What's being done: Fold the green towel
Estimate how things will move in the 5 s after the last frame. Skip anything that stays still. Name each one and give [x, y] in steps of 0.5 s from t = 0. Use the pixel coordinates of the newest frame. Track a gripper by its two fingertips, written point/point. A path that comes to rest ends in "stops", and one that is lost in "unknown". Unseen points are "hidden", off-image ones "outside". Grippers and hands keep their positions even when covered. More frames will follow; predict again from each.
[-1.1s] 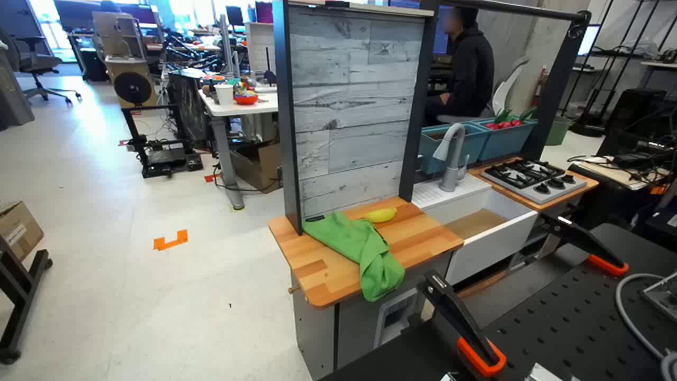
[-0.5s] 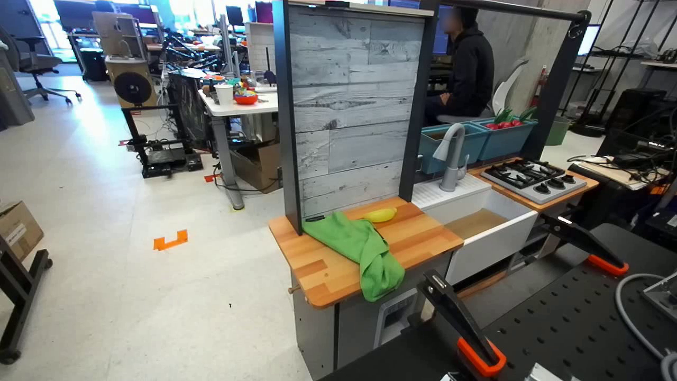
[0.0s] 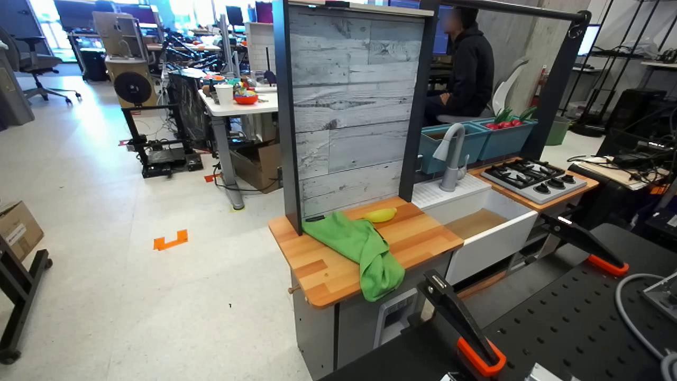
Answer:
gripper: outside [535, 72]/[469, 86] [480, 132]/[428, 138] [462, 183]/[415, 185] [444, 211]/[401, 214] [429, 232]/[388, 236] [430, 252]/[390, 258] [422, 258]/[397, 263] [406, 258]/[403, 258] [405, 256]/[404, 256] [398, 243]/[398, 244]

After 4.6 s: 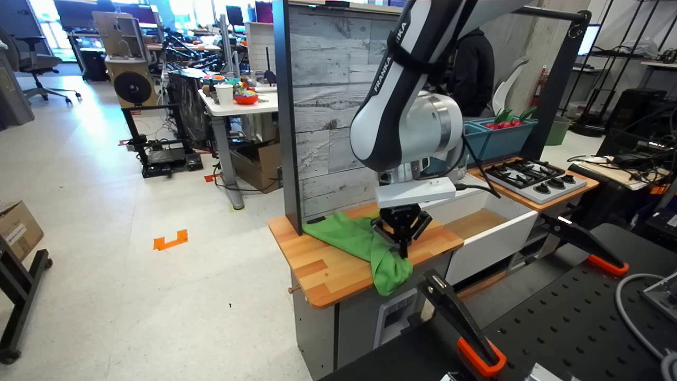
green towel: [366, 247] [363, 242] [358, 237] [346, 227] [338, 223] [341, 230] [342, 233] [342, 233] stops
gripper: [404, 255]/[404, 255] [396, 239]/[395, 239] [382, 216]/[382, 216] [361, 193]/[360, 193] [346, 184]/[345, 184] [347, 207]/[346, 207] [350, 221]/[349, 221] [347, 226]/[345, 226] [356, 225]/[335, 225] [364, 223]/[330, 222] [364, 215]/[329, 214]

